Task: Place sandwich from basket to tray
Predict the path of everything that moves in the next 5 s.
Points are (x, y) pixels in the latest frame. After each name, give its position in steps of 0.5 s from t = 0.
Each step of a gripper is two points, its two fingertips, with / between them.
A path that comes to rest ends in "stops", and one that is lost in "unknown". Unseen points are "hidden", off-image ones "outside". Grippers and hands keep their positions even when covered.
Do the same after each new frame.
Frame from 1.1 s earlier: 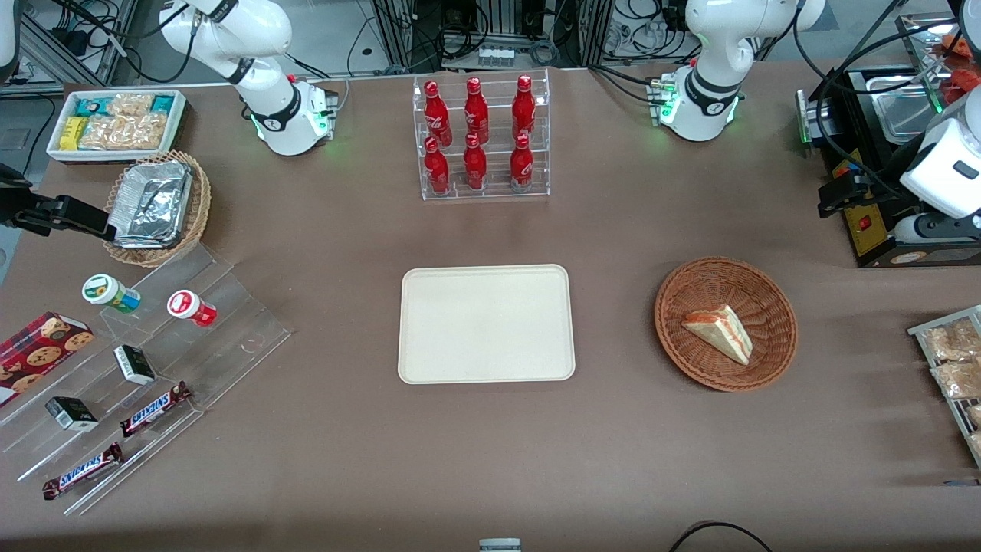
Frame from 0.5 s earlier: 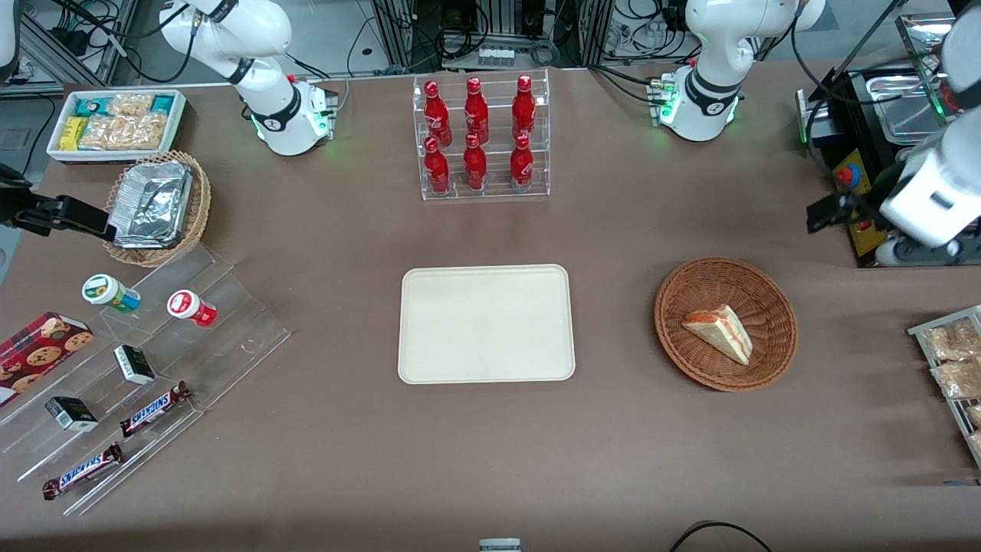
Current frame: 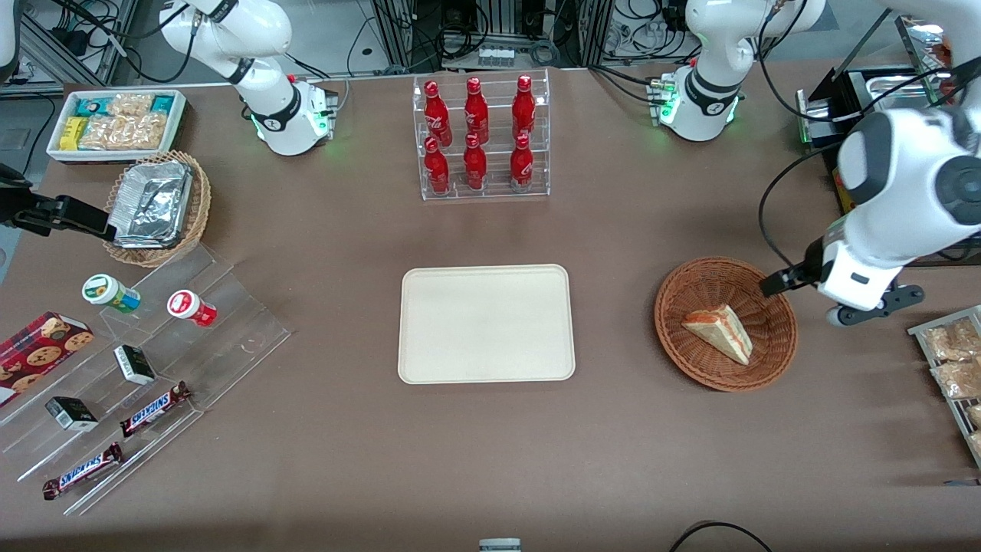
triangular sandwich: (720, 331) (720, 331) (720, 331) (720, 331) (721, 332) (715, 333) (667, 321) (613, 311) (520, 320) (501, 321) (486, 322)
gripper: (767, 292)/(812, 276) (744, 314)/(772, 286) (723, 327)/(748, 297) (715, 331)/(739, 301) (713, 328)/(733, 303) (722, 329)/(729, 320) (708, 308)/(715, 301) (605, 284)/(615, 280) (513, 288)/(523, 286) (484, 303)/(493, 302) (474, 310)/(503, 309)

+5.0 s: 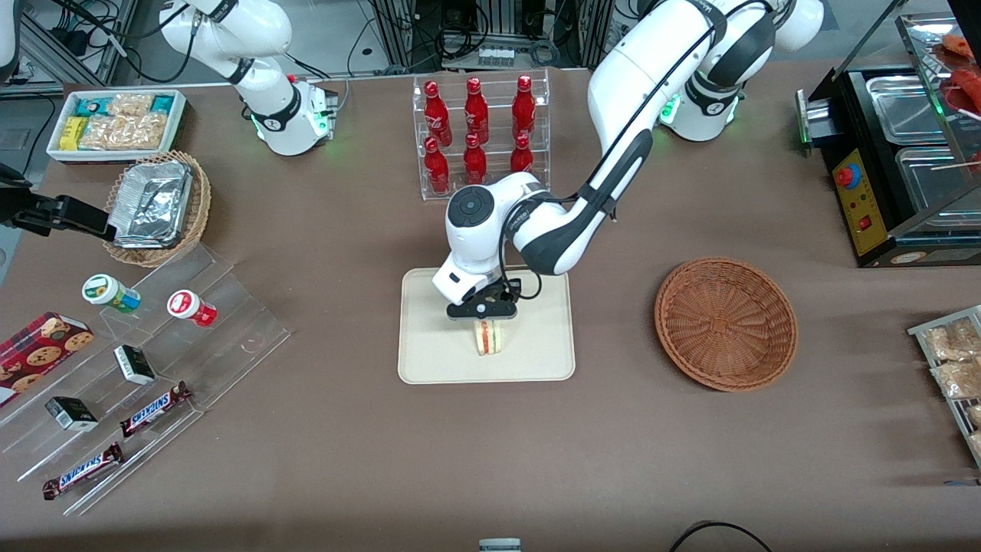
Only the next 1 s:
gripper: (475, 309)/(502, 308) (507, 316)/(555, 303) (605, 290)/(658, 275)

